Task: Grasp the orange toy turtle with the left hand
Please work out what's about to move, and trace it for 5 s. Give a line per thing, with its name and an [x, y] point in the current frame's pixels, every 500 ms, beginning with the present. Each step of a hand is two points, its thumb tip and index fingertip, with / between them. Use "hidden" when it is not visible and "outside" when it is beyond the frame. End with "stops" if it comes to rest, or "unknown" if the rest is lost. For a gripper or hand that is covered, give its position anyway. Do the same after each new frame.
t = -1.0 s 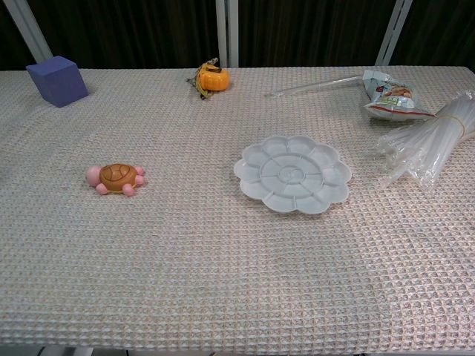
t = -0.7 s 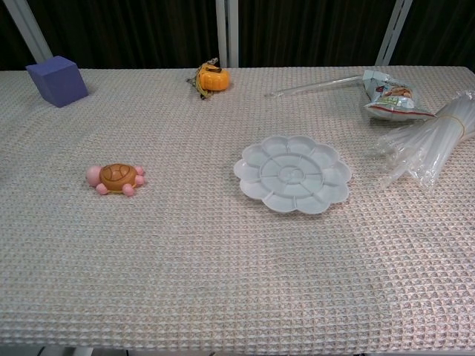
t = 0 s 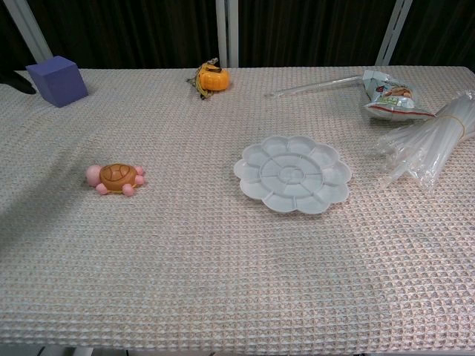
orange toy turtle: [117, 179] [117, 179] [117, 178] [110, 175] [98, 173] [99, 174] [98, 170] [97, 172] [104, 165] [98, 168] [97, 168]
left robot hand: [0, 141]/[34, 93] [96, 181]/[127, 134] [111, 190]/[131, 156] [110, 185]/[114, 164] [98, 182]/[102, 161] [87, 188]/[104, 155] [102, 177]/[103, 160] [102, 176]/[98, 160] [96, 171]/[114, 154] [98, 169]/[105, 158] [99, 168]/[102, 157]

